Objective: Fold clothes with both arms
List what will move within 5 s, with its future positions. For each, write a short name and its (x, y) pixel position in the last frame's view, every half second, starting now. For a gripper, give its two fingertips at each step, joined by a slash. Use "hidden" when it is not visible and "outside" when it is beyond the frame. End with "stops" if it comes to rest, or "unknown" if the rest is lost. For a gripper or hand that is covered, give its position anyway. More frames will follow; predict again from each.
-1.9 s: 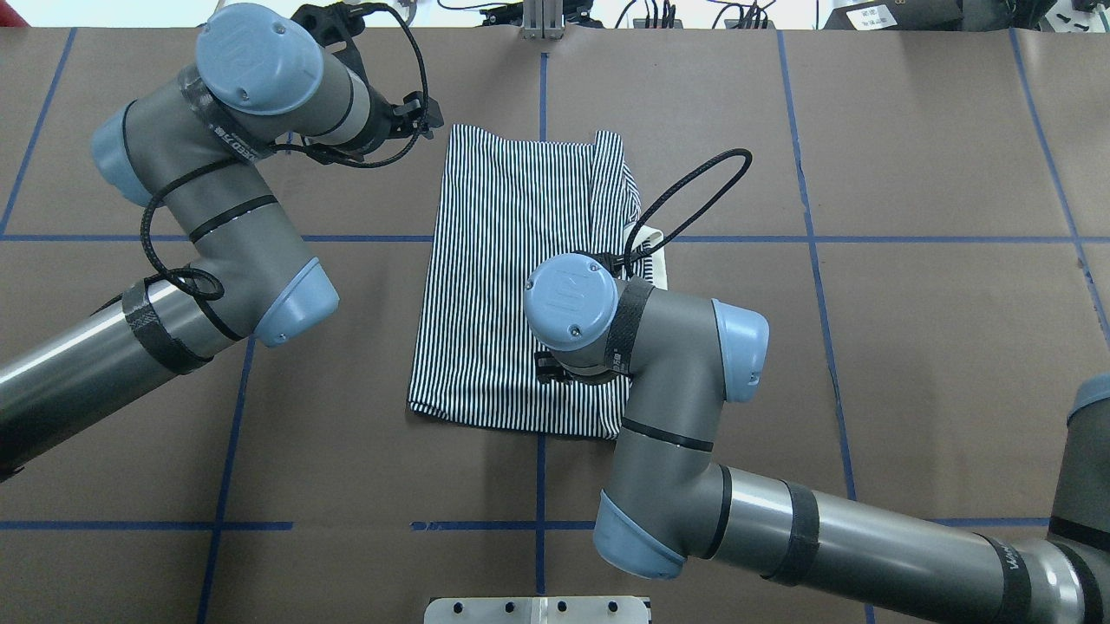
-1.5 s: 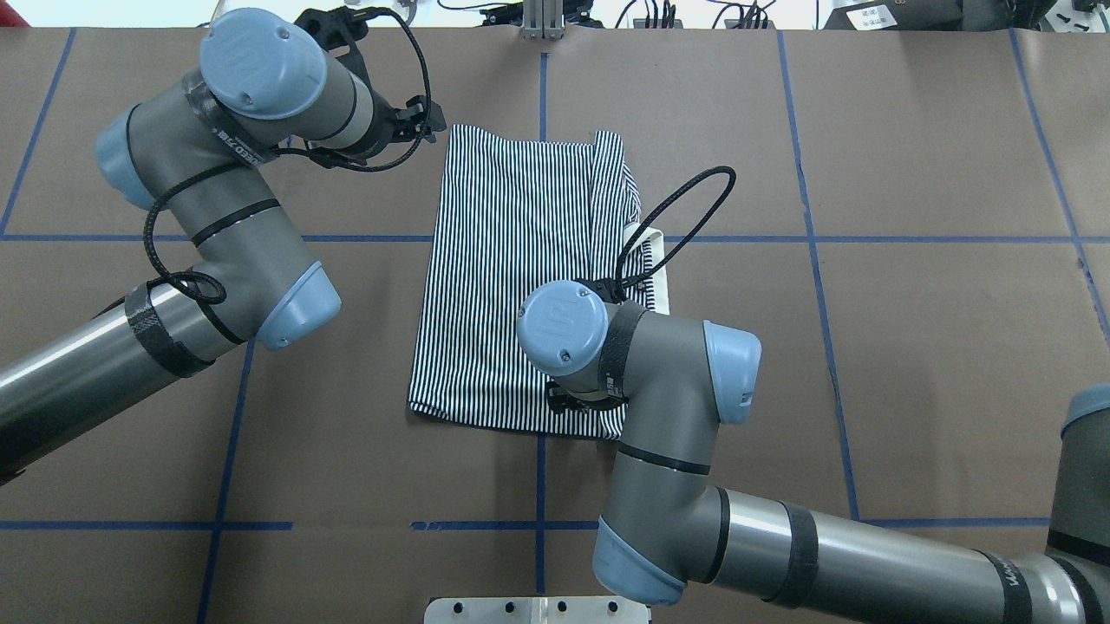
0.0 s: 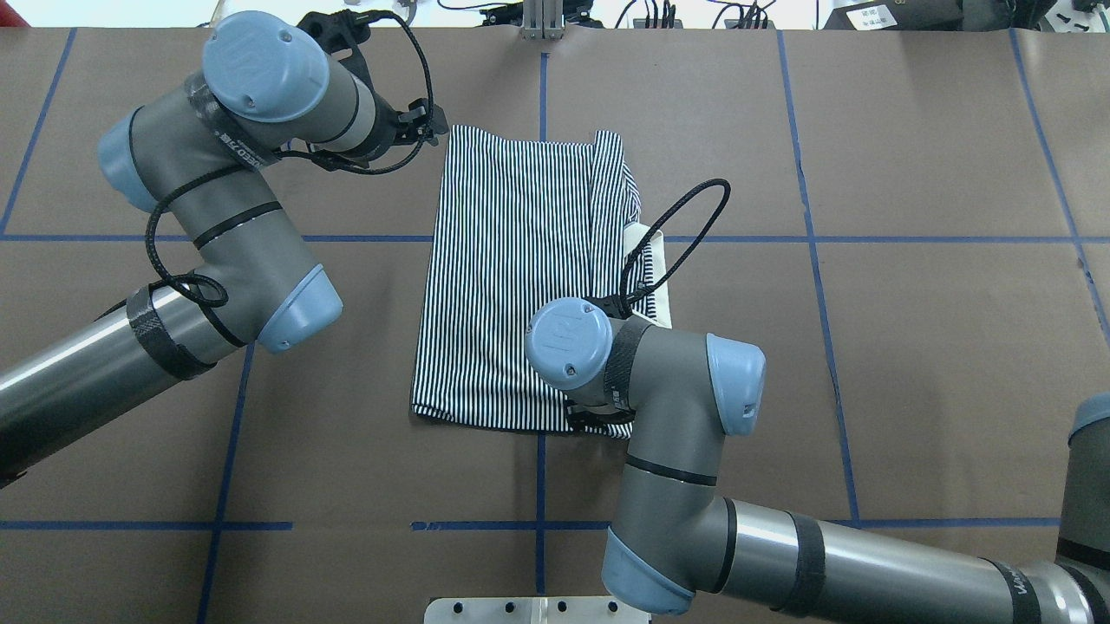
robot's left gripper: (368, 161)/(432, 141) (369, 162)/(432, 141) (370, 161)/(433, 141) (370, 161)/(433, 141) (369, 162)/(432, 142) (368, 162)/(432, 142) (368, 162)/(432, 142) (369, 162)/(433, 142) (373, 166)/(436, 145) (375, 167)/(438, 147) (335, 186)/(401, 170)
robot's right gripper: (612, 415)/(674, 396) (625, 402)/(687, 383) (673, 409)/(736, 388) (682, 375)/(746, 354) (605, 305)/(666, 285) (587, 284)/(645, 264) (595, 295)/(653, 276) (611, 295)/(669, 277) (674, 279)/(733, 258) (697, 243)/(759, 220) (614, 196)/(673, 173)

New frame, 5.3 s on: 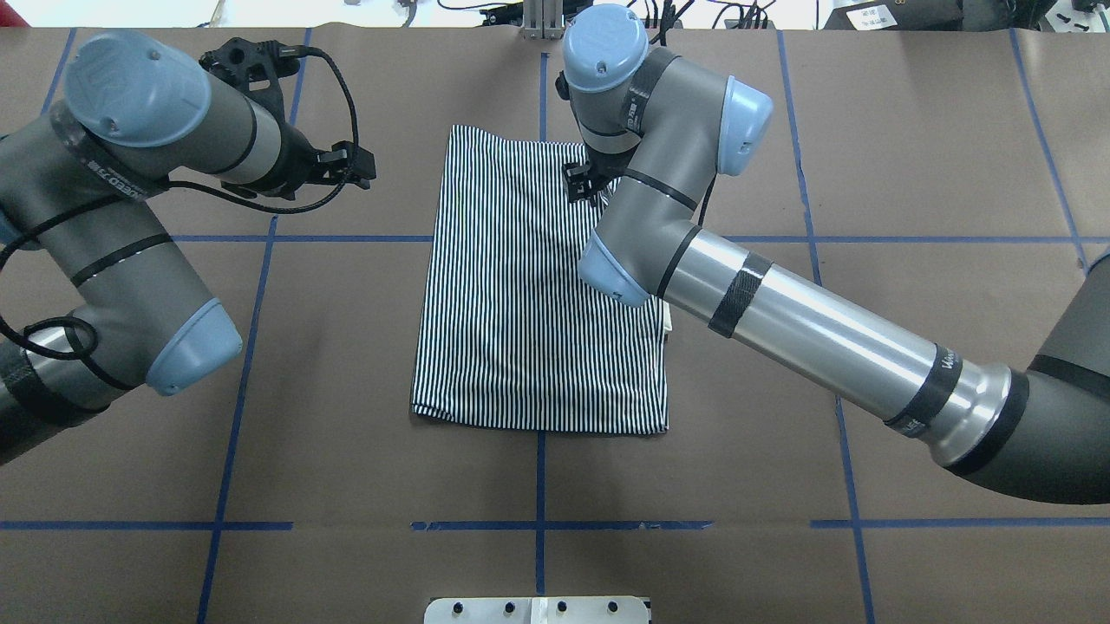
robot's left gripper: (297, 192)/(366, 181) (271, 193)/(341, 185) (271, 194)/(341, 187) (275, 193)/(344, 185) (290, 216)/(358, 200) (353, 343)/(416, 309) (392, 401)/(451, 363) (398, 400)/(453, 364) (402, 409)/(455, 375) (412, 408)/(447, 386) (429, 398)/(431, 397)
robot's right gripper: (594, 202)/(651, 180) (595, 227)/(649, 202) (624, 224)/(676, 197) (699, 184)/(750, 155) (684, 166)/(740, 144) (681, 201)/(746, 190) (669, 233)/(737, 228) (664, 236)/(732, 232) stops

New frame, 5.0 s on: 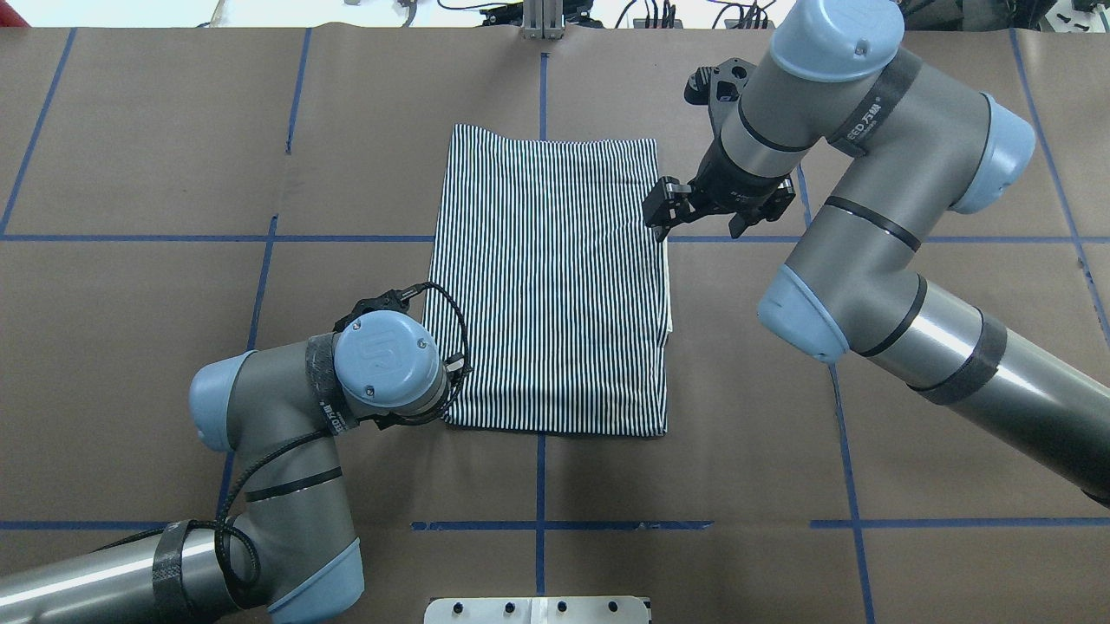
black-and-white striped shirt: (546, 286) (548, 287) (548, 288) (548, 288) (548, 288) (548, 289) (548, 290) (548, 291) (548, 294) (542, 341) (542, 354)
robot's left gripper: (429, 398)/(431, 397) (429, 398)/(431, 397) (430, 397)/(432, 396) (430, 397)/(432, 396) (430, 397)/(432, 397) (430, 397)/(432, 396) (430, 397)/(432, 396) (430, 397)/(432, 396) (433, 397)/(435, 397) (433, 456)/(435, 455) (440, 496)/(443, 495)
robot's right gripper: (659, 237)/(728, 233) (638, 264)/(709, 271) (583, 334)/(646, 365) (585, 357)/(641, 391) (595, 363)/(650, 395) (597, 366)/(651, 395) (608, 375)/(633, 389) (610, 379)/(613, 380) (603, 377)/(605, 379) (617, 418)/(619, 420) (616, 458)/(619, 459)

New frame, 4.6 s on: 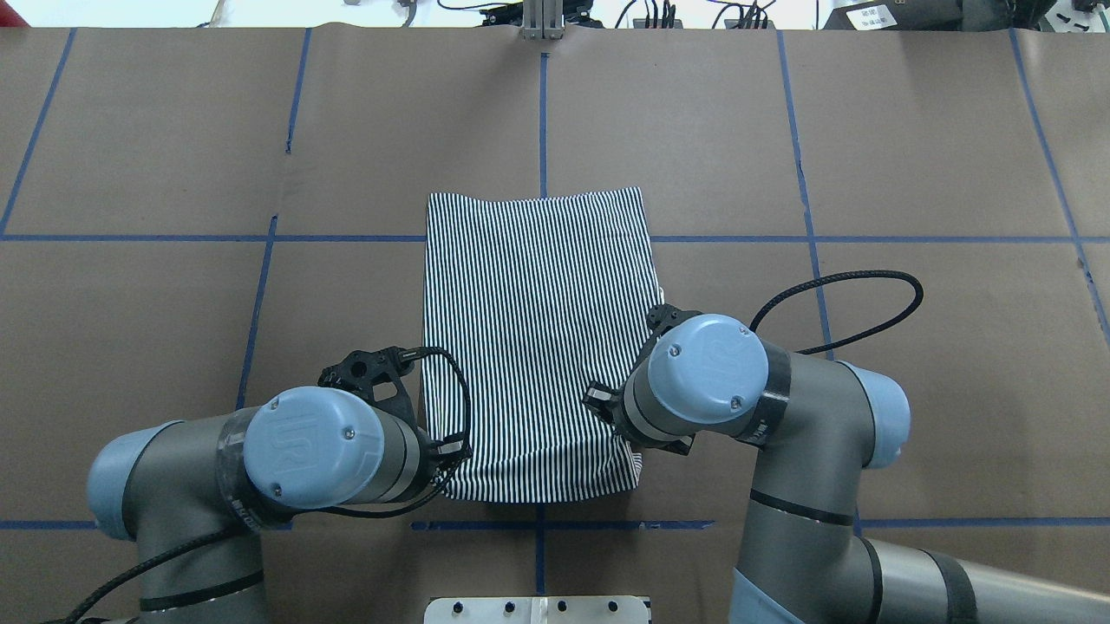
black-and-white striped shirt: (541, 347) (542, 355) (544, 334) (544, 311) (541, 279) stops
robot's left gripper: (433, 465)/(435, 464) (441, 494)/(443, 493) (434, 409)/(436, 408) (443, 368)/(445, 367) (423, 236)/(437, 226) (374, 192)/(422, 164) (370, 198)/(423, 161) (459, 283)/(502, 234) (513, 305)/(548, 252) (529, 291)/(563, 240) (538, 273)/(571, 222)
robot's right gripper: (619, 427)/(621, 428) (615, 454)/(617, 455) (602, 376)/(605, 377) (599, 321)/(601, 322) (586, 207)/(590, 209) (611, 141)/(659, 157) (625, 127)/(683, 142) (676, 105)/(737, 111) (728, 92)/(789, 95) (747, 88)/(808, 91) (749, 89)/(810, 91)

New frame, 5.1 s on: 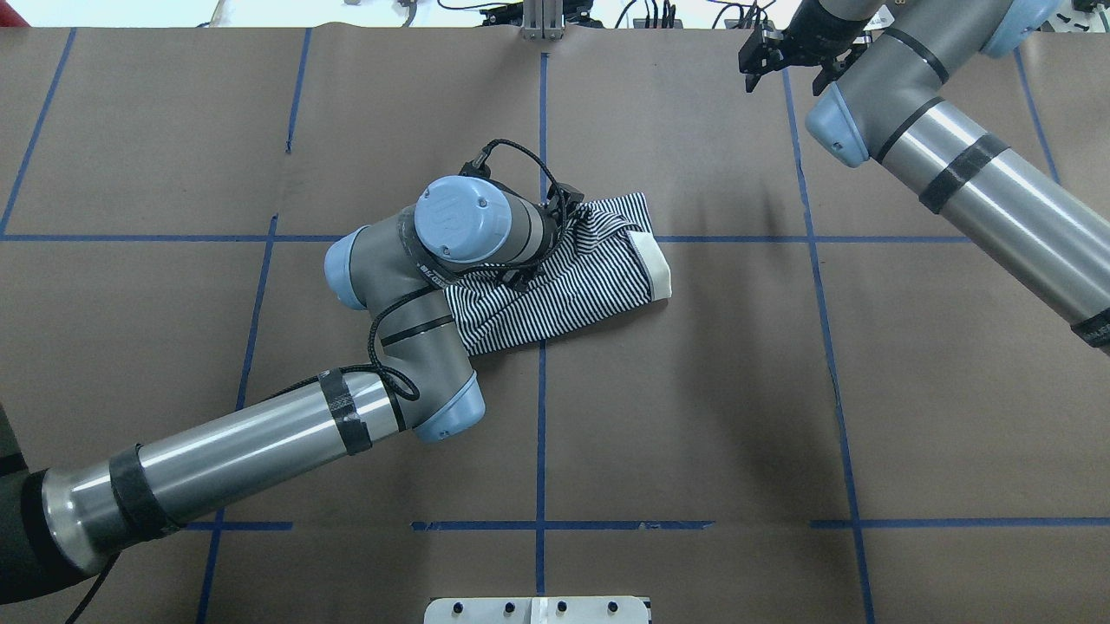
robot's left gripper: (541, 261)/(573, 209) (533, 201)/(563, 149) (532, 168)/(563, 115) (498, 175)/(543, 136) (438, 193)/(490, 167) (415, 216)/(464, 194) (423, 239)/(467, 220) (416, 249)/(459, 231) (413, 258)/(453, 243) (436, 256)/(439, 254) (429, 238)/(430, 238)

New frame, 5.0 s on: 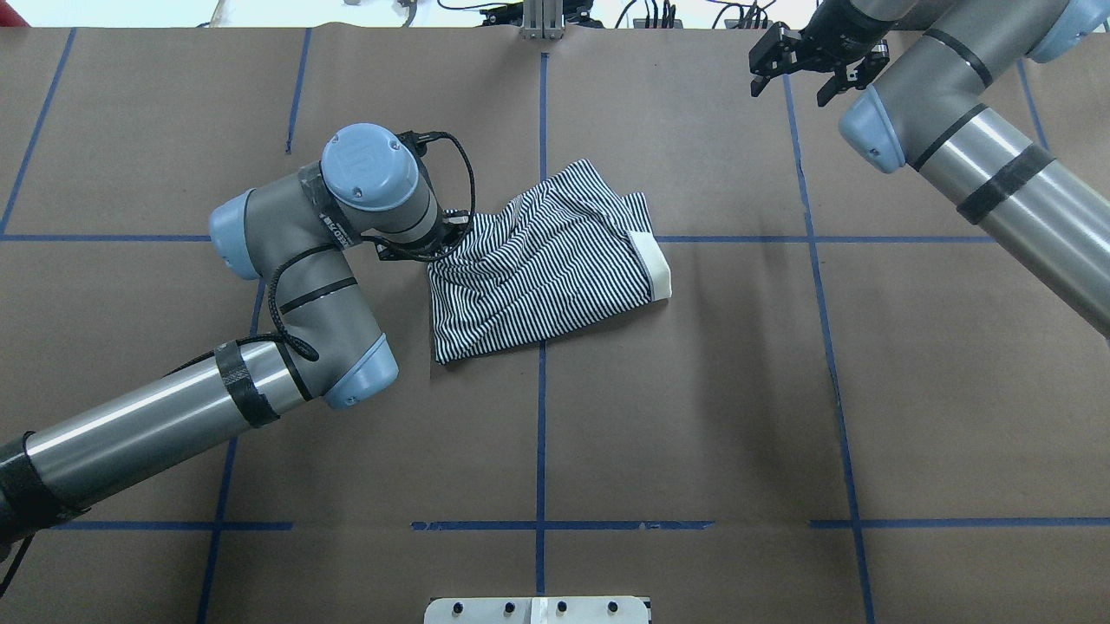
robot's left gripper: (429, 238)/(430, 238) (407, 211)/(410, 210) (380, 213)/(422, 197) (320, 166)/(382, 150) (142, 128)/(216, 125) outside outside outside outside outside outside
robot's right gripper: (754, 94)/(814, 103) (756, 99)/(816, 107) (760, 102)/(820, 111) (805, 90)/(866, 99) (953, 85)/(1012, 88) outside outside outside outside outside outside

